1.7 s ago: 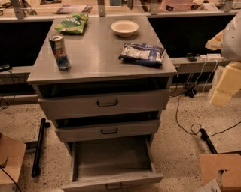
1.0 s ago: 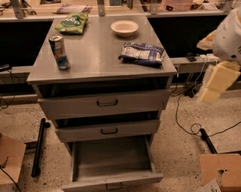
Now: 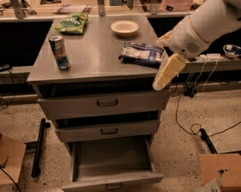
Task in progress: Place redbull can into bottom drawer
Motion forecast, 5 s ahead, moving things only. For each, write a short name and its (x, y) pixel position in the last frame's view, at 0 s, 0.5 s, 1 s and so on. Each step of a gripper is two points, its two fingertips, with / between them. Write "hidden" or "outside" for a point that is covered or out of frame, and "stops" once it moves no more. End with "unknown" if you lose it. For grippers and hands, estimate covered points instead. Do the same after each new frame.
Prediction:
robot gripper with yellow fingers: (157, 88)/(157, 42) (147, 85)/(147, 41) (135, 83)/(134, 41) (121, 81)/(118, 41) (109, 77)/(105, 39) (98, 72)/(92, 36) (87, 69)/(79, 34) (77, 66)/(66, 32) (71, 69)/(61, 34) (62, 69)/(56, 36) (55, 64)/(52, 39)

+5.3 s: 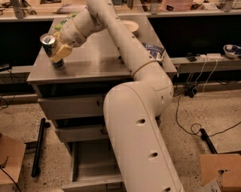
Red Bull can: (53, 51) (54, 49) (61, 48) (72, 58) (88, 83) (101, 103) (102, 105) (107, 120) (114, 133) (121, 142) (121, 142)
robot gripper with yellow fingers: (52, 61)/(50, 40) (53, 59)/(51, 38) (60, 59)/(59, 37) (71, 70)/(69, 45) (87, 95)/(86, 73) (99, 114)/(99, 95) (100, 116)/(101, 97) (106, 130)/(106, 112) (112, 143)/(114, 126) (117, 150)/(119, 136) (116, 150)/(118, 136)

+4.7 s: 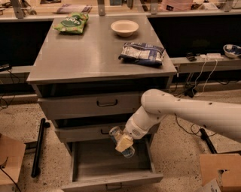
Red Bull can: (122, 142) (120, 142) (117, 144) (114, 147) (110, 151) (109, 154) (108, 157) (107, 162) (105, 164) (104, 166) (104, 168)
robot gripper with yellow fingers: (118, 150)/(119, 136) (116, 149)/(117, 136) (113, 151)/(114, 138) (109, 154)/(111, 142) (105, 156)/(107, 146) (104, 160)/(106, 149) (103, 163)/(106, 153) (103, 168)/(105, 157) (102, 170)/(104, 159) (101, 172)/(103, 160) (100, 174)/(102, 161)

